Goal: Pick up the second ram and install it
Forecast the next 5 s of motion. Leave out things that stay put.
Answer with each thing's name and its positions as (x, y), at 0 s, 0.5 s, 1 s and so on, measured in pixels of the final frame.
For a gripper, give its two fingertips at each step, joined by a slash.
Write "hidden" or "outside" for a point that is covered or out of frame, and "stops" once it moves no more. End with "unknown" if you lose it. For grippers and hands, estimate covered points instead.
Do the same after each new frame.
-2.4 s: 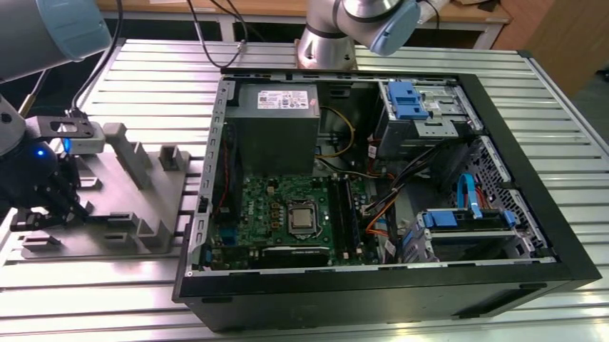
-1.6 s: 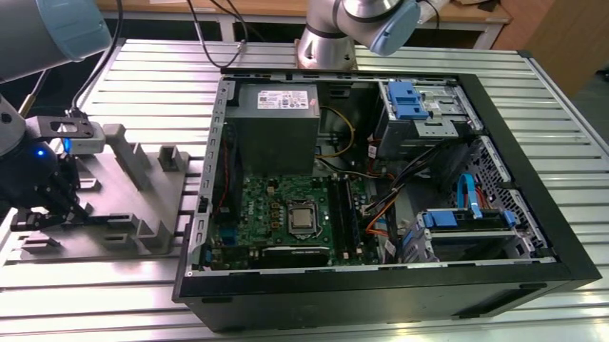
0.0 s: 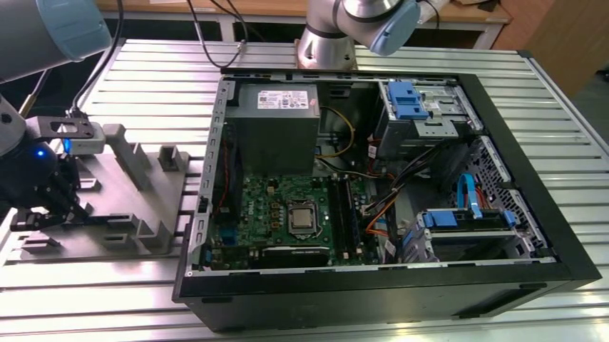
dark blue RAM stick: (84, 222) (84, 222) (84, 222) (84, 222) (83, 222) (82, 221) (81, 220) (80, 218) (78, 216) (74, 212) (71, 208)
gripper: (88, 227)/(87, 228) (88, 227)/(87, 228) (88, 227)/(87, 228) (88, 227)/(87, 228) (87, 226)/(87, 227) (86, 225)/(86, 226) (86, 225)/(86, 226) (85, 224)/(85, 225) (82, 222)/(82, 223) (78, 218)/(78, 219) (74, 215)/(74, 216)

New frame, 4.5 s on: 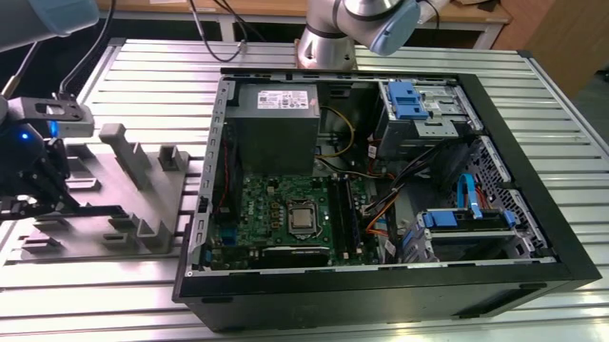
dark blue RAM stick: (74, 212) (71, 208) (68, 203) (63, 197) (57, 192) (50, 186) (43, 179) (35, 171) (27, 163) (19, 155) (13, 148)
gripper: (78, 218)/(78, 219) (74, 215)/(74, 216) (69, 210)/(68, 211) (63, 205)/(63, 206) (57, 200)/(56, 200) (50, 193)/(49, 194) (42, 187)/(42, 188) (33, 179)/(33, 180) (26, 172)/(25, 173) (17, 164)/(16, 165) (10, 158)/(9, 159)

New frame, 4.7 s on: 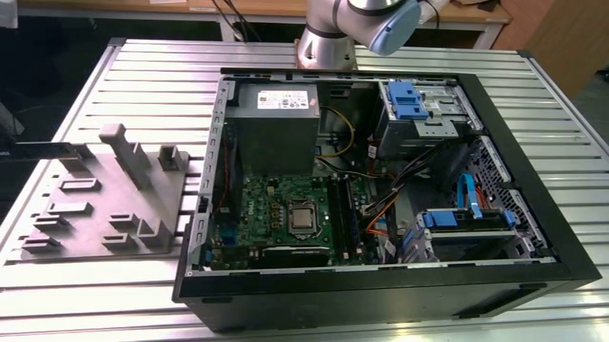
dark blue RAM stick: (16, 152) (11, 146) (5, 140) (2, 135) (1, 132) (0, 128) (0, 125) (0, 125) (1, 124) (9, 124) (20, 125)
gripper: (13, 161)/(13, 162) (7, 156)/(7, 157) (1, 151)/(1, 152) outside outside outside outside outside outside (5, 136)/(4, 137) (16, 136)/(16, 137)

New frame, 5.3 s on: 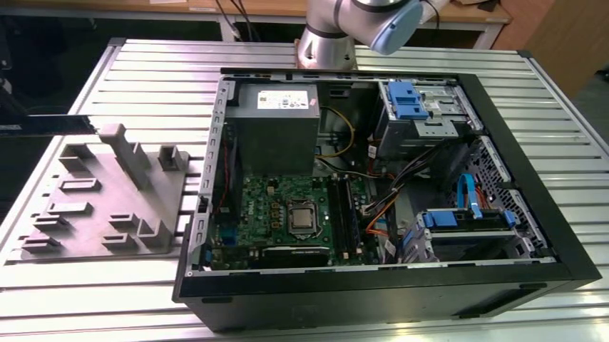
dark blue RAM stick: (27, 125) (38, 126) (50, 126) (56, 127) (63, 127) (70, 127) (76, 127) (84, 125) (93, 124) (105, 124) (120, 124)
gripper: (23, 136)/(22, 137) (37, 135)/(36, 136) (49, 136)/(48, 136) (56, 136)/(56, 137) (62, 137)/(62, 138) (69, 137)/(68, 138) (79, 137)/(78, 137) (86, 133)/(86, 134) (95, 132)/(94, 133) (108, 132)/(108, 133) (123, 132)/(123, 133)

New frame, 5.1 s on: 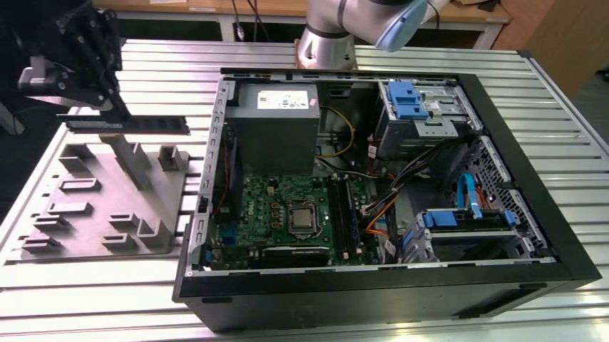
dark blue RAM stick: (123, 124) (137, 125) (151, 125) (165, 125) (179, 125) (194, 126) (209, 126) (223, 127) (236, 127) (250, 127) (264, 127)
gripper: (126, 132)/(126, 133) (140, 132)/(140, 133) (154, 132)/(153, 133) (167, 132)/(167, 133) (179, 132)/(178, 133) (193, 132)/(193, 133) (207, 133)/(207, 134) (221, 133)/(221, 134) (235, 133)/(235, 134) (250, 133)/(250, 134) (265, 134)/(265, 135)

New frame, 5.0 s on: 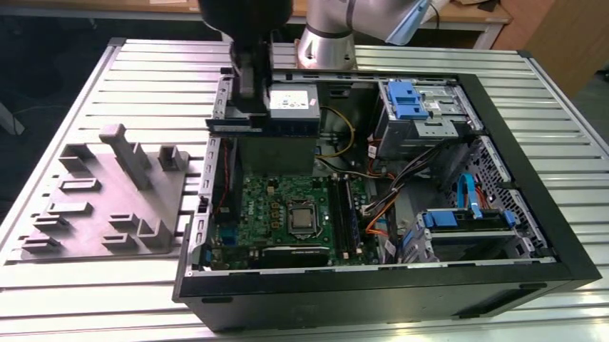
dark blue RAM stick: (264, 127) (280, 128) (294, 129) (301, 130) (303, 130) (306, 135) (308, 140) (308, 144) (307, 149) (307, 153) (306, 157)
gripper: (265, 134)/(265, 135) (279, 134)/(279, 135) (295, 134)/(295, 135) (299, 134)/(299, 135) (301, 135)/(301, 136) (305, 139)/(305, 140) (305, 144)/(305, 145) (305, 148)/(305, 149) (305, 152)/(305, 153) (305, 156)/(305, 157) (304, 160)/(304, 161)

